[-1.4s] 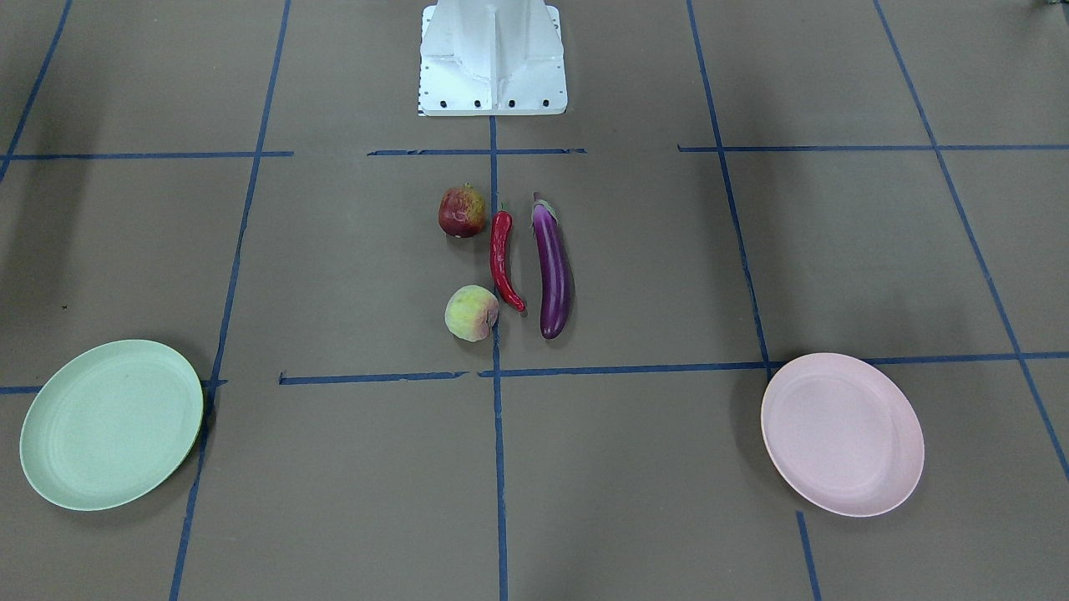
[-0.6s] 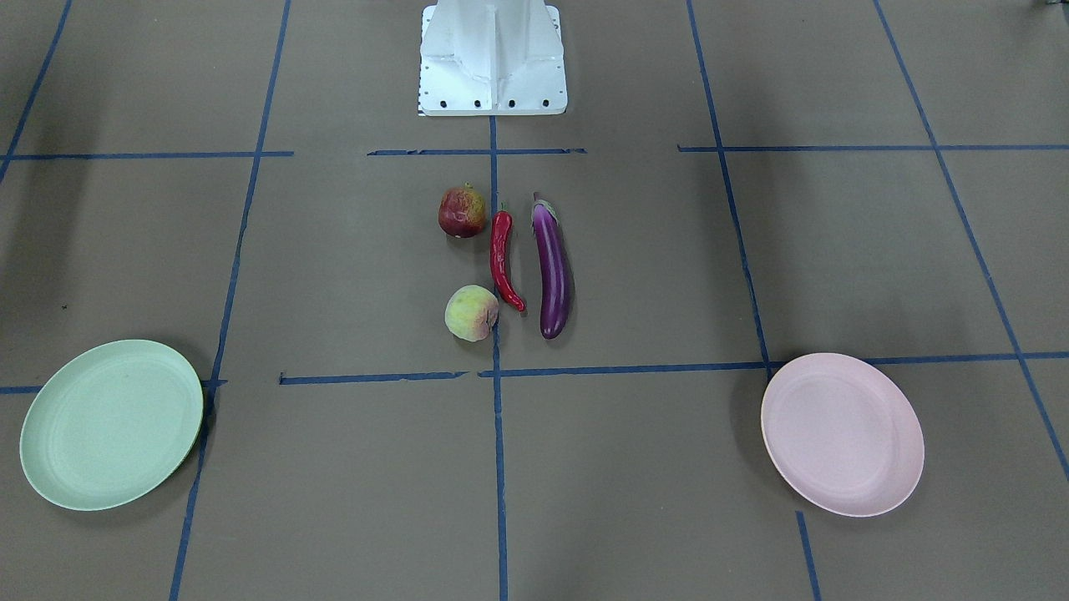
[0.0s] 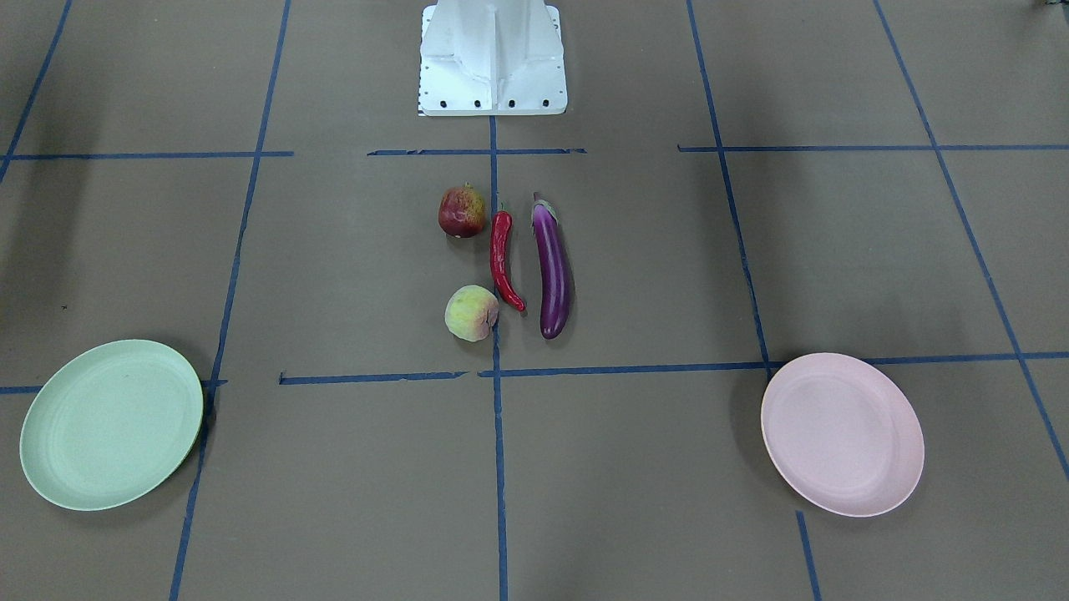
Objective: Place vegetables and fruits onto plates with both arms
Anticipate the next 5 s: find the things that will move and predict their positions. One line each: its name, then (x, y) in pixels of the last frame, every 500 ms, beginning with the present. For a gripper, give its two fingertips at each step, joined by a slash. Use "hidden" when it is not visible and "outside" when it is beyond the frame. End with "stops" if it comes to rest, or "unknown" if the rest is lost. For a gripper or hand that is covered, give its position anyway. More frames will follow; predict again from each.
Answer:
red pomegranate: (463, 212) (463, 212) (463, 212) (463, 212) (463, 212) (463, 212) (463, 212) (463, 212) (409, 222) (349, 233) (284, 250)
robot's left gripper: outside outside outside outside outside outside outside outside outside outside outside/(1053, 165)
robot's right gripper: outside outside outside (75, 226)/(13, 238) (203, 218)/(145, 224) (377, 202)/(323, 201) (463, 198)/(408, 190) (486, 208)/(431, 199) (481, 217)/(429, 206) (458, 216)/(416, 205) (318, 257)/(266, 246)

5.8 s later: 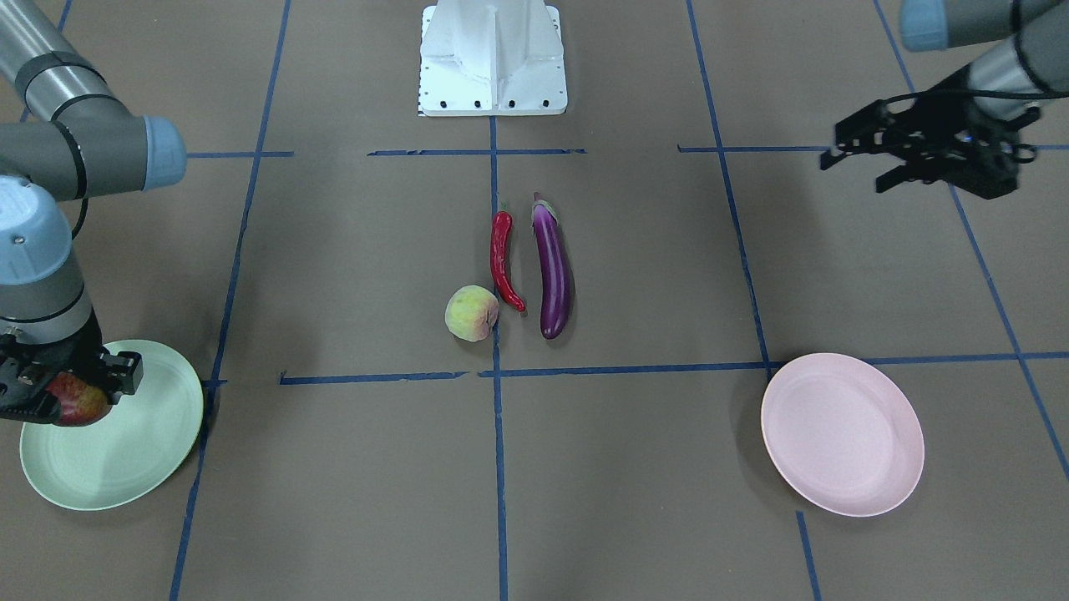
red pomegranate: (75, 396) (62, 416) (57, 416) stops
pale green peach: (471, 312) (471, 312) (471, 312) (471, 312) (471, 312) (471, 312) (471, 312) (471, 312) (471, 314) (433, 328) (251, 378)
purple eggplant: (551, 269) (551, 269) (551, 269) (551, 269) (564, 282) (614, 310) (696, 344) (778, 378) (836, 407) (849, 421) (860, 413)
robot's left gripper: (868, 189)/(815, 168) (657, 222)/(600, 210) (610, 242)/(554, 236) (579, 250)/(531, 245) (563, 257)/(544, 256) (633, 296)/(616, 297) (768, 346)/(751, 351) (811, 363)/(795, 368) (829, 379)/(811, 384) (877, 394)/(827, 407) (822, 366)/(767, 382)
robot's right gripper: (116, 395)/(53, 384) (100, 418)/(38, 409) (137, 406)/(60, 400) (165, 374)/(89, 372) (222, 341)/(152, 337) (372, 297)/(312, 287) (481, 290)/(428, 272) (503, 311)/(454, 288) (495, 325)/(454, 304) (445, 338)/(409, 320) (273, 386)/(229, 371)

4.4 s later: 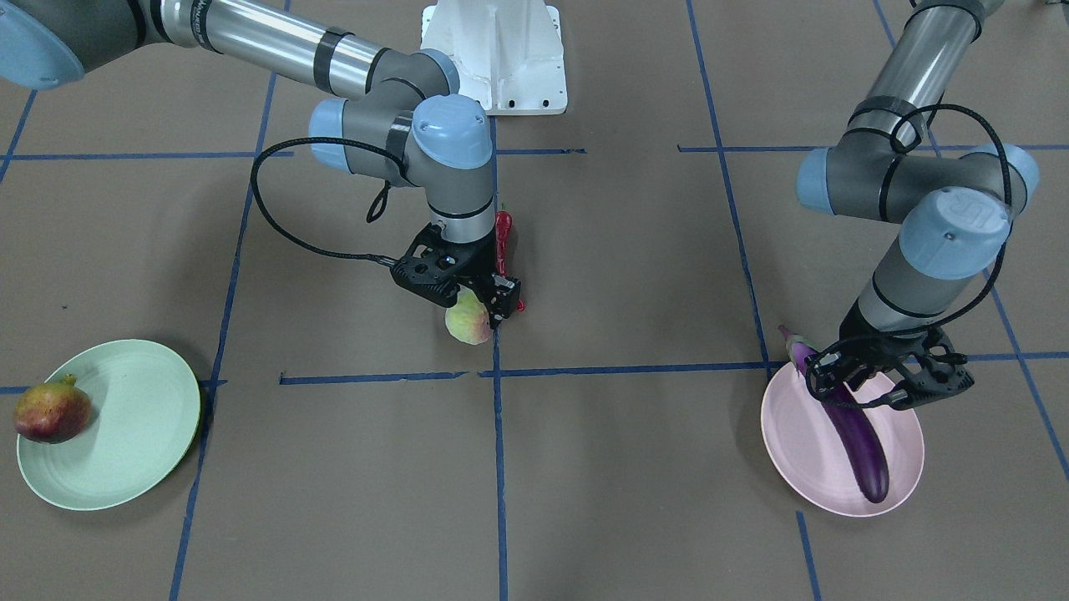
pale green peach: (471, 317) (288, 367) (148, 407) (107, 421) (111, 404) (121, 384) (125, 376) stops
purple eggplant: (847, 422) (858, 415) (865, 409) stops
red chili pepper: (503, 262) (503, 262) (503, 262) (503, 262) (503, 262) (503, 262) (584, 307) (716, 381) (805, 431) (810, 438) (814, 444)
robot's left gripper: (866, 391)/(823, 403) (852, 378)/(795, 395) (687, 310)/(633, 318) (581, 263)/(525, 264) (538, 250)/(486, 239) (519, 250)/(477, 240) (520, 275)/(507, 273) (691, 370)/(677, 373) (830, 419)/(811, 424) (863, 381)/(804, 391) (948, 267)/(883, 261)
robot's right gripper: (472, 333)/(435, 315) (311, 376)/(269, 360) (171, 413)/(121, 400) (144, 419)/(77, 406) (158, 406)/(87, 393) (160, 401)/(89, 389) (171, 387)/(101, 376) (193, 321)/(127, 316) (195, 270)/(132, 267) (178, 239)/(116, 237) (52, 196)/outside

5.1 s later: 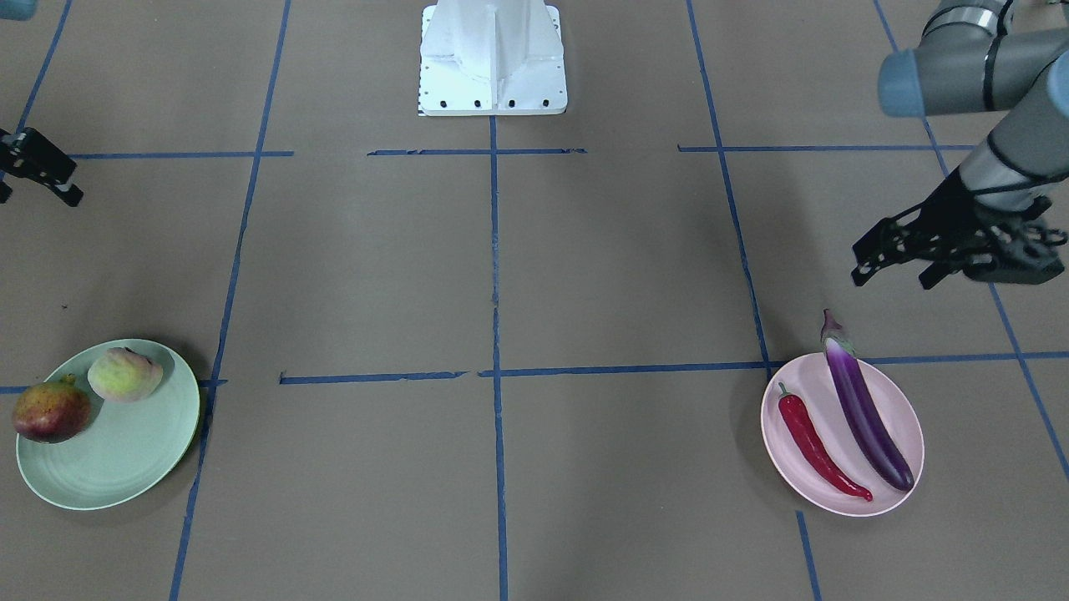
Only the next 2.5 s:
robot's left gripper: (976, 249)/(911, 240) outside/(1037, 181) outside/(1056, 160) outside/(1053, 149) outside/(1046, 138) outside/(1047, 143)
robot's right gripper: (26, 189)/outside outside outside outside outside outside

